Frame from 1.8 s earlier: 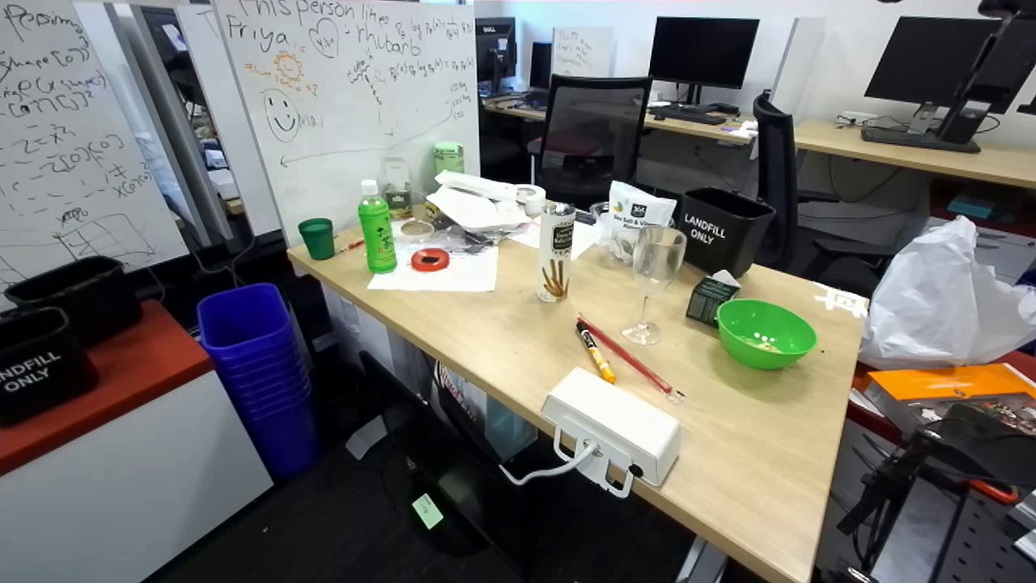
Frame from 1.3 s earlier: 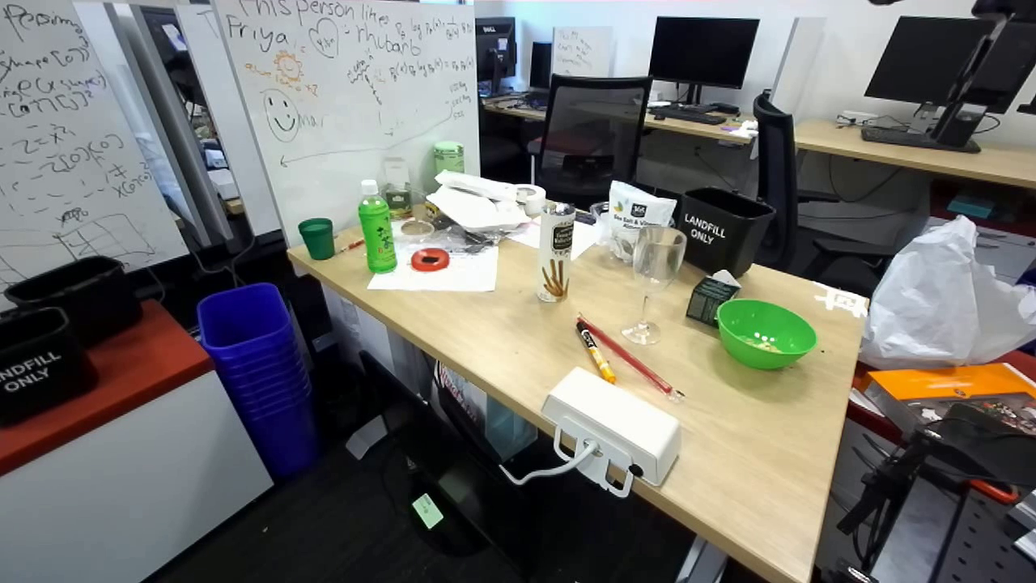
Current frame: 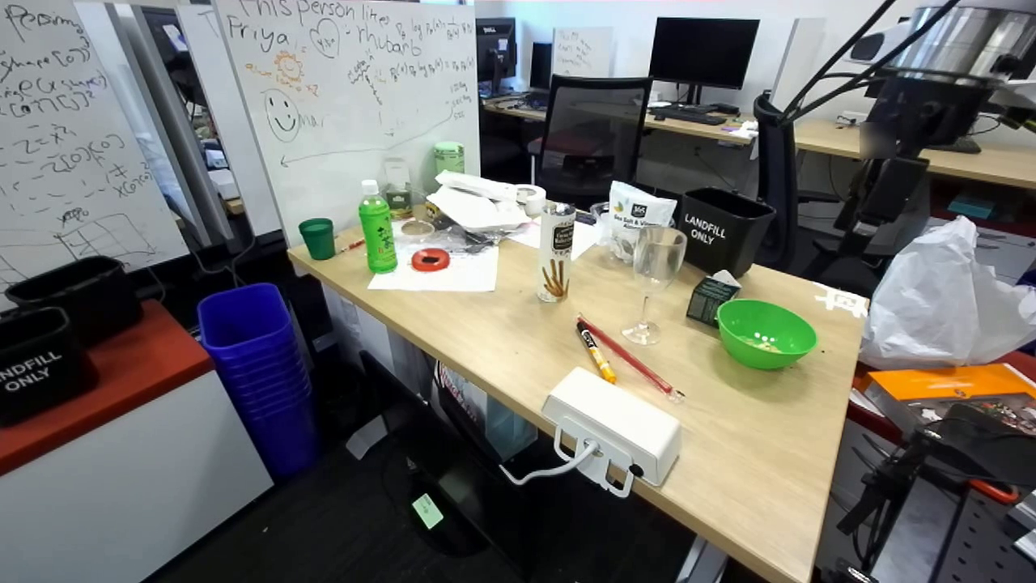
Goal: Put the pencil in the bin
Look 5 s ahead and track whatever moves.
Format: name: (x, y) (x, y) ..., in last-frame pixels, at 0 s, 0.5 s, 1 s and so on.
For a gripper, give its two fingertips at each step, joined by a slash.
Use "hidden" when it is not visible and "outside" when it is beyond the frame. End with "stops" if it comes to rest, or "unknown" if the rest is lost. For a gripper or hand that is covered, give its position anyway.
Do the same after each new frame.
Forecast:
gripper: (842, 226)/(848, 249) (838, 228)/(845, 253) (774, 251)/(761, 278) (726, 301)/(705, 331) (720, 303)/(699, 333) (712, 319)/(690, 350) (700, 351)/(674, 380) (684, 352)/(655, 378) (669, 357)/(638, 380) (663, 366)/(641, 383) (647, 374)/(642, 378)

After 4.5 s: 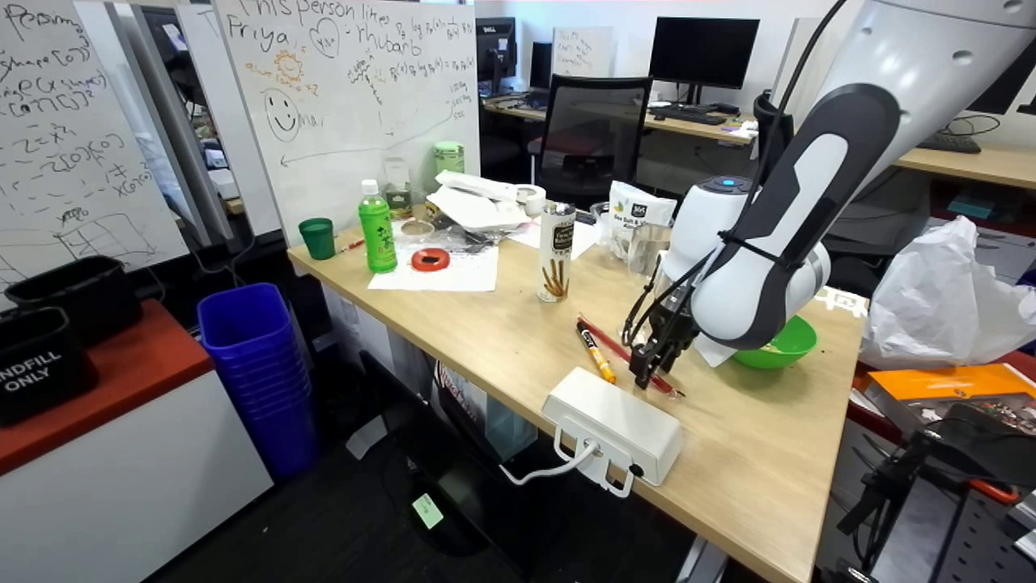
red pencil: (628, 356) (632, 344) (637, 332) (640, 317) (630, 259) (625, 187) (732, 63) (798, 63) (803, 63) (803, 86) (778, 109)
orange marker with black cap: (596, 353) (582, 360) (568, 367) (555, 374) stops
gripper: (662, 366)/(641, 383) (647, 374)/(643, 378) (659, 368)/(658, 369) (666, 340)/(665, 340) (637, 333)/(636, 333) (651, 226)/(650, 226) (740, 107)/(740, 107) (806, 98)/(805, 98) (806, 98)/(805, 98) (805, 117)/(804, 117) (786, 136)/(785, 136)

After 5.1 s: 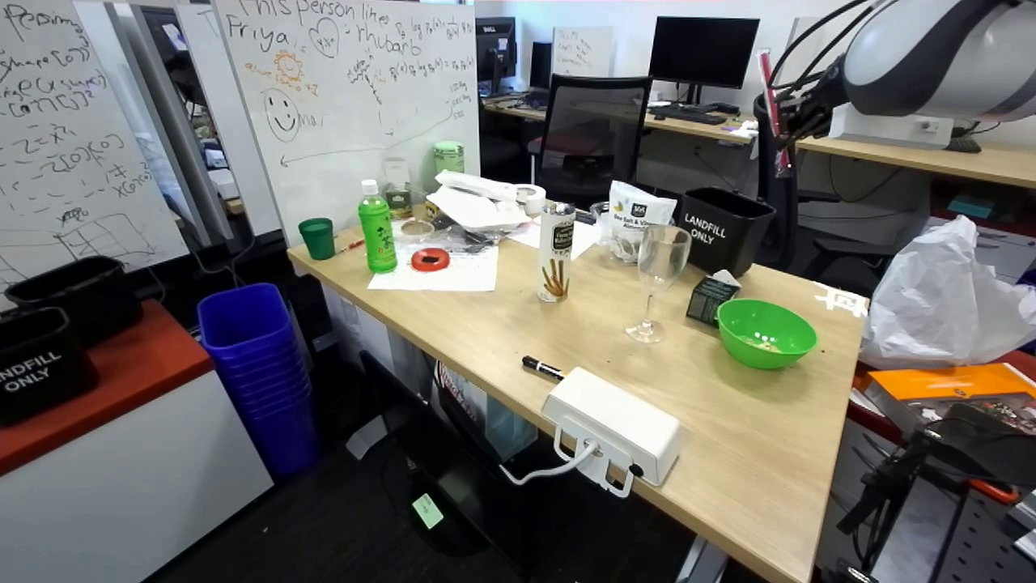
red pencil: (774, 112) (762, 142) (763, 149) (766, 154) (772, 149) (758, 164) (763, 171) (763, 173) (766, 178) (766, 187) (760, 191)
gripper: (780, 141)/(779, 141) (770, 164)/(769, 164) (777, 167)/(776, 167) (777, 168)/(776, 168) (786, 160)/(785, 160) (774, 170)/(773, 170) (787, 171)/(786, 171) (782, 173)/(781, 174) (787, 177)/(786, 177) (788, 184)/(787, 184) (782, 186)/(781, 187)

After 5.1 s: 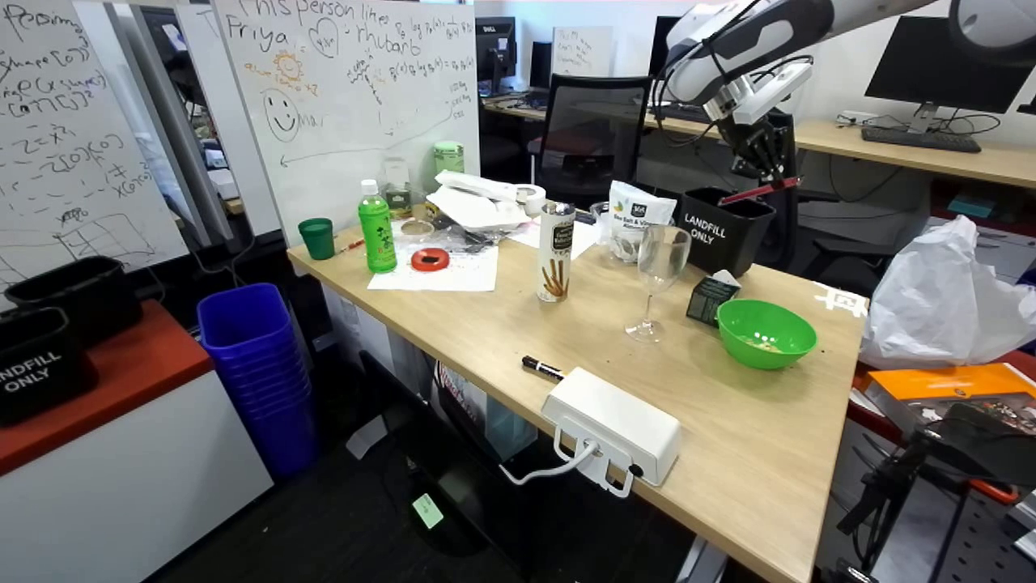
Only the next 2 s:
red pencil: (759, 191) (746, 215) stops
gripper: (780, 185)/(780, 186) (779, 175)/(769, 186) (779, 155)/(753, 182) (774, 148)/(741, 174) (750, 155)/(714, 169)

